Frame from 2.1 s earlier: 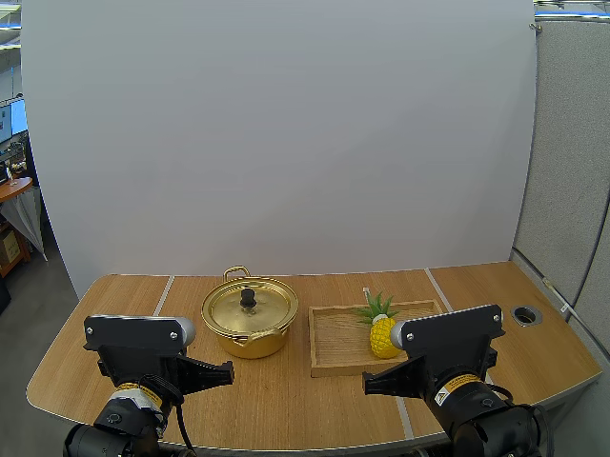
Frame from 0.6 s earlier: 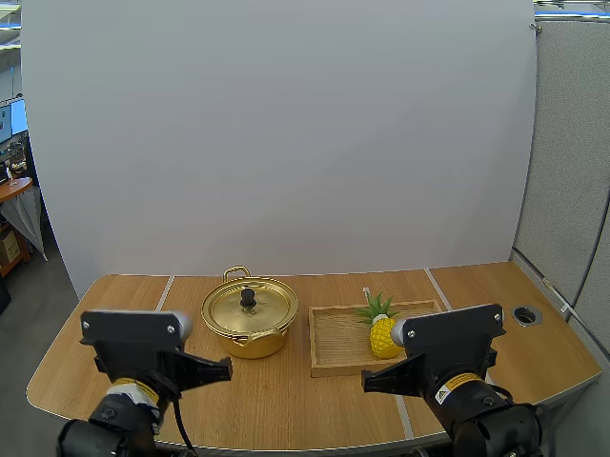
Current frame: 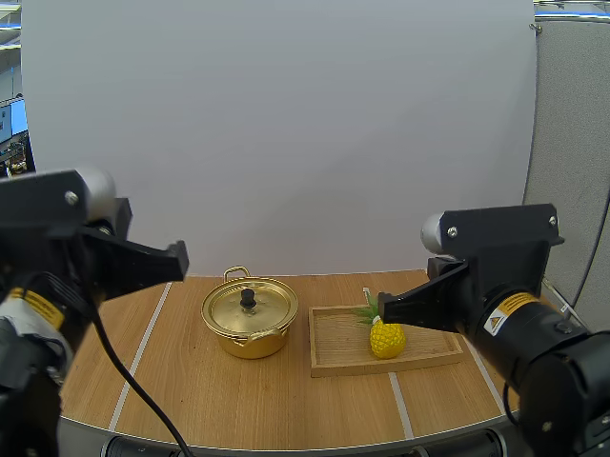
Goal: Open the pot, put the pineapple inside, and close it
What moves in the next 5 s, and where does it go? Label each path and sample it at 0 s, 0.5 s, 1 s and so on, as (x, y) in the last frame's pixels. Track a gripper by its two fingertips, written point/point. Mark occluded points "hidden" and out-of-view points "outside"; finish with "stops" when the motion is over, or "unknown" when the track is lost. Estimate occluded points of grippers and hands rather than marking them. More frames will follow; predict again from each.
gold pot lid with black knob: (250, 306) (250, 306) (250, 306) (250, 306) (250, 306) (250, 306) (249, 305) (245, 302) (237, 273) (216, 136) (199, 39)
left gripper: (114, 207)/(126, 207) (112, 215)/(125, 215) (158, 240)/(169, 239) (204, 264)/(214, 263) (227, 281)/(240, 279) (235, 293)/(253, 291) (241, 302)/(262, 299) (238, 296)/(254, 293) (232, 266)/(243, 261) (207, 134)/(220, 127) (193, 55)/(207, 46)
right gripper: (430, 264)/(439, 264) (435, 269)/(444, 268) (413, 283)/(422, 282) (391, 296)/(400, 296) (382, 302)/(391, 302) stops

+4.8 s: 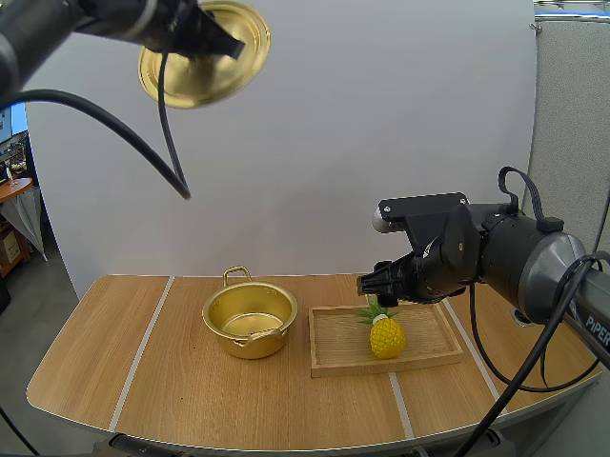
gold pot lid with black knob: (204, 54) (192, 15) (188, 0) stops
yellow toy pineapple: (384, 329) (384, 329) (384, 329) (384, 329) (384, 329) (384, 329) (384, 329) (379, 310) (375, 291) (342, 276) (268, 267)
right gripper: (380, 302)/(390, 302) (380, 302)/(390, 302) (377, 302)/(393, 302) (372, 303)/(399, 301) (366, 306)/(406, 302) (365, 328)/(406, 323) (365, 341)/(405, 336) (362, 325)/(400, 319) (360, 309)/(395, 301) (330, 297)/(363, 286) (258, 291)/(291, 275)

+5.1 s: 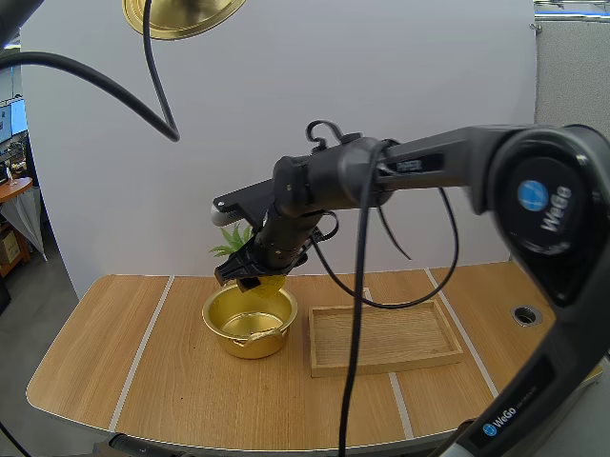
gold pot lid with black knob: (188, 0) (188, 0) (188, 0) (188, 0) (188, 0) (188, 0) (188, 0) (188, 0) (188, 0) (186, 39) (197, 136)
yellow toy pineapple: (254, 266) (249, 295) (251, 313) (253, 317) stops
left gripper: outside outside outside outside outside outside outside outside outside (173, 55)/(189, 47) (188, 133)/(202, 125)
right gripper: (244, 289)/(276, 273) (240, 315)/(268, 300) (244, 332)/(270, 315) (246, 325)/(277, 303) (257, 277)/(296, 250) (281, 269)/(322, 240) (324, 321)/(359, 294) (351, 337)/(377, 316) (368, 329)/(383, 317) (379, 324)/(388, 316) (380, 324)/(390, 316)

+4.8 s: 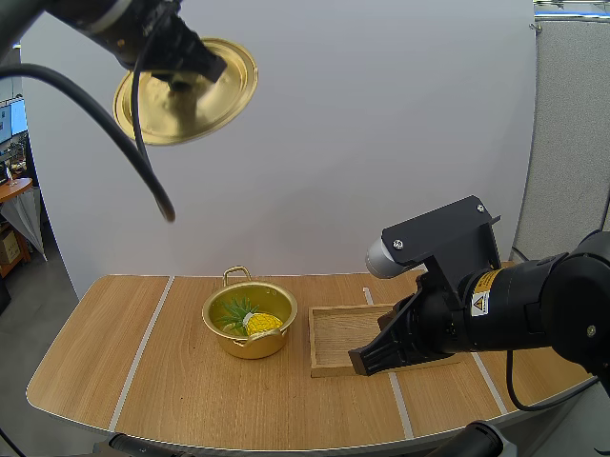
gold pot lid with black knob: (185, 91) (216, 203) (228, 236) (241, 270) (248, 293) (248, 303) stops
left gripper: (174, 89)/(190, 81) (208, 199)/(221, 192) (221, 233)/(233, 227) (233, 266)/(245, 261) (241, 290)/(253, 285) (242, 301)/(254, 296) (243, 304)/(255, 299) (223, 234)/(243, 220) (204, 164)/(230, 141) (188, 108)/(220, 78) outside
right gripper: (380, 324)/(390, 316) (380, 324)/(390, 316) (381, 323)/(391, 315) (382, 322)/(392, 315) (383, 322)/(393, 314) (383, 322)/(393, 314) (383, 322)/(393, 314) (384, 322)/(393, 314) (384, 322)/(394, 314) (386, 321)/(396, 314) (393, 318)/(402, 312)

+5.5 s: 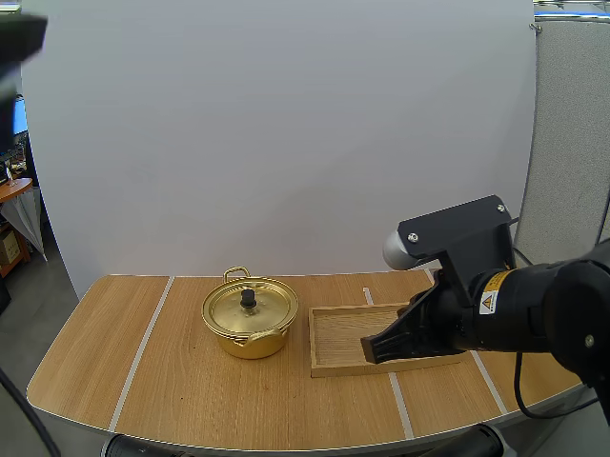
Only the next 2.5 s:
left gripper: outside outside (105, 178)/(120, 175) (140, 267)/(150, 267) (156, 319)/(164, 319) (163, 337)/(170, 337)
right gripper: (399, 315)/(409, 309) (417, 250)/(428, 247) (431, 199)/(442, 199) (417, 262)/(426, 262) (417, 314)/(424, 314) (417, 335)/(424, 335)

